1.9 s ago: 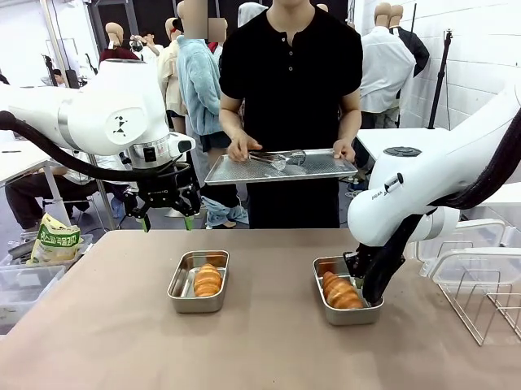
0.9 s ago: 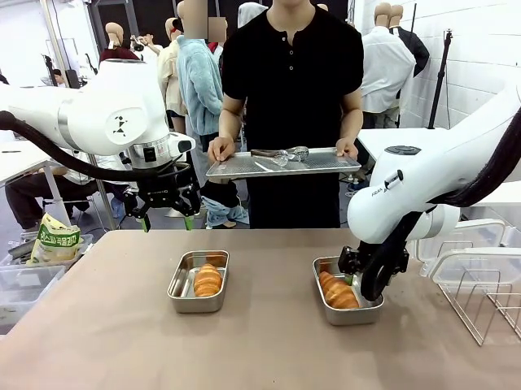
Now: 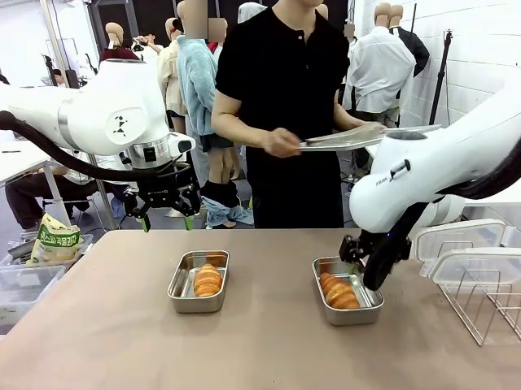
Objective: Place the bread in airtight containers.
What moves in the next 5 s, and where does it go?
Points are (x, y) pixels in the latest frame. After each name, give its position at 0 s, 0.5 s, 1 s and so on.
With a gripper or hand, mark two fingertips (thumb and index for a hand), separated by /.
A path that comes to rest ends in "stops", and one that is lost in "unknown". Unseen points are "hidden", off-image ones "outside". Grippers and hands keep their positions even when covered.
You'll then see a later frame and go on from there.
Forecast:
flat metal tray: (368, 138) (404, 142) (429, 165) stops
metal tongs: (348, 135) hidden hidden hidden hidden (424, 166) stops
hand on the left: (300, 144)/(300, 152) (369, 145)/(372, 152) outside outside (350, 203)/(344, 213) (242, 226)/(234, 231) (230, 227)/(223, 233) (232, 227)/(225, 233) (236, 227)/(228, 233) (240, 227)/(232, 233) (242, 227)/(234, 233)
hand on the right: (370, 124)/(379, 129) (381, 121)/(382, 127) outside outside (408, 139)/(417, 133) (345, 194)/(353, 200) (339, 210)/(344, 214) (343, 221)/(347, 225) stops
robot's right gripper: (387, 272)/(351, 272) (394, 229)/(355, 230) (393, 211)/(354, 213) (395, 209)/(356, 211) (457, 193)/(411, 196) (480, 199)/(462, 213) (476, 210)/(486, 230) (478, 209)/(489, 228) (478, 209)/(489, 229) (481, 223)/(507, 245) (495, 229)/outside

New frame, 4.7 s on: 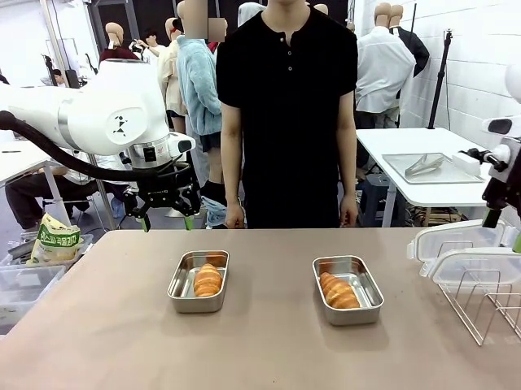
clear plastic lid: (480, 267) (480, 267) (480, 267) (480, 267) (480, 267) (480, 267) (480, 267) (482, 261) (484, 255) (497, 240) (492, 223)
robot's right gripper: (491, 230)/(519, 253) (489, 227)/(514, 254) (480, 238)/(505, 265) (481, 248)/(506, 273) (480, 256)/(503, 281) (479, 263)/(495, 281) (482, 264)/(486, 270) (482, 264)/(484, 266) (489, 249)/(491, 252) (502, 233)/(505, 235) (504, 215)/(507, 217)

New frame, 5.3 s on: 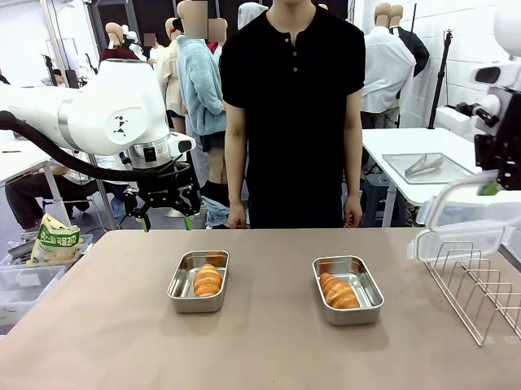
clear plastic lid: (477, 204) (425, 175) (394, 159) (367, 147) (361, 145) stops
hand on the left: (244, 226)/(238, 232) (243, 227)/(236, 233) (242, 227)/(235, 233) (241, 227)/(235, 233) (253, 216)/(249, 223) (268, 202)/(268, 210) (283, 188)/(287, 197) (328, 163)/(338, 172) stops
hand on the right: (346, 221)/(348, 226) (346, 222)/(348, 227) (345, 222)/(348, 227) (344, 223)/(347, 227) (348, 211)/(351, 219) (355, 198)/(356, 209) (361, 184)/(361, 198) (375, 128)/(369, 154) stops
robot's right gripper: (486, 197)/(489, 200) (433, 163)/(436, 165) (398, 147)/(401, 149) (376, 138)/(379, 140) (374, 136)/(377, 139) (374, 137)/(377, 139) (374, 137)/(377, 139) (374, 137)/(377, 139) (374, 138)/(377, 141) (374, 138)/(377, 141) (370, 131)/(378, 139)

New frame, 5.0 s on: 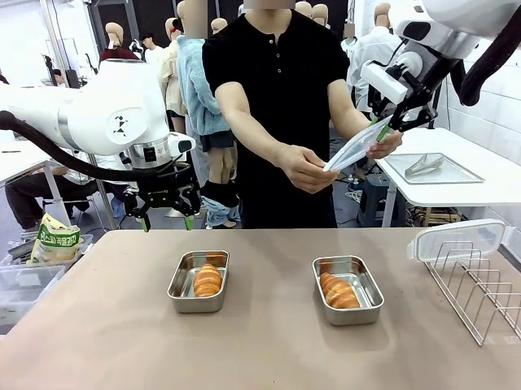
clear plastic lid: (360, 144) (360, 143) (361, 144) (354, 146) (307, 171) (233, 230) (200, 267) (198, 272) stops
hand on the left: (326, 165)/(337, 173) (322, 166)/(333, 174) (320, 168)/(332, 175) (315, 170)/(326, 177) (275, 186)/(280, 197) (209, 231)/(200, 244) (180, 268)/(161, 276) (177, 274)/(161, 281) (177, 275)/(166, 278) (199, 262)/(189, 267) (217, 223)/(200, 227)
hand on the right: (376, 128)/(368, 154) (375, 129)/(365, 155) (374, 131)/(363, 156) (359, 134)/(353, 156) (312, 163)/(313, 179) (252, 226)/(261, 240) (219, 267)/(237, 281) (218, 271)/(235, 288) (220, 273)/(229, 292) (195, 289)/(199, 304) (241, 231)/(241, 241)
robot's right gripper: (370, 131)/(378, 139) (366, 118)/(393, 141) (367, 115)/(400, 143) (368, 115)/(401, 143) (368, 115)/(401, 143) (368, 115)/(401, 143) (368, 117)/(403, 145) (432, 156)/(467, 185) (452, 174)/(485, 203) (448, 177)/(481, 205) (447, 193)/(473, 218)

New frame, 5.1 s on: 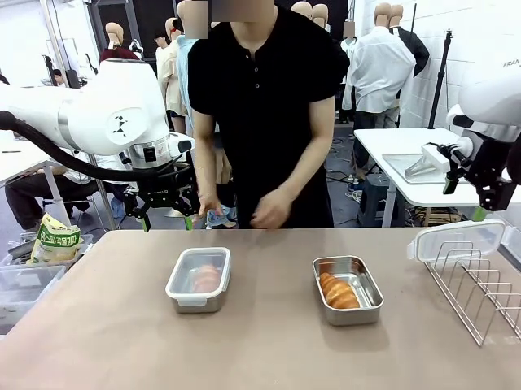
clear plastic lid: (460, 241) (460, 241) (460, 241) (460, 241) (460, 241) (460, 241) (461, 241) (461, 241) (461, 240) (463, 233) (462, 220)
hand on the left: (221, 214)/(201, 218) (232, 225)/(222, 230) (238, 226)/(229, 232) (247, 226)/(238, 232) (249, 227)/(240, 232) stops
hand on the right: (254, 215)/(253, 225) (331, 216)/(335, 222) (335, 219)/(338, 225) (341, 221)/(342, 227) (343, 222)/(344, 227) (343, 222)/(345, 227) stops
robot's right gripper: (449, 195)/(475, 220) (454, 197)/(480, 222) (455, 196)/(480, 220) (450, 203)/(474, 227) (446, 212)/(468, 236) (446, 220)/(468, 243) (446, 229)/(468, 251) (449, 239)/(462, 252) (452, 239)/(455, 241) (452, 233)/(454, 235) (460, 215)/(462, 217)

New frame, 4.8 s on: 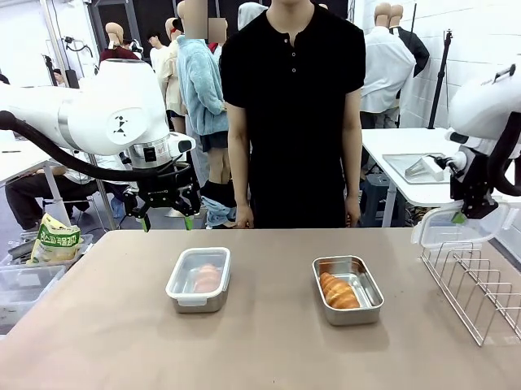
clear plastic lid: (464, 225) (459, 212) (454, 200) (421, 168) (377, 143) (349, 128) stops
hand on the left: (252, 226)/(243, 232) (251, 227)/(243, 233) (250, 227)/(242, 233) (249, 227)/(240, 233) (249, 227)/(240, 233) (249, 227)/(240, 233) (255, 224)/(248, 231) (279, 205)/(278, 215) (304, 170)/(310, 177) (323, 142)/(334, 147) (322, 142)/(334, 147)
hand on the right: (348, 222)/(349, 227) (346, 222)/(348, 227) (345, 223)/(347, 227) (344, 223)/(346, 227) (344, 223)/(346, 227) (344, 223)/(346, 227) (348, 218)/(350, 225) (359, 193)/(360, 206) (357, 153)/(355, 169) (356, 122)/(351, 139) (356, 122)/(351, 139)
robot's right gripper: (456, 221)/(458, 223) (464, 208)/(466, 210) (455, 197)/(458, 199) (428, 163)/(431, 165) (384, 136)/(386, 138) (353, 124)/(355, 126) stops

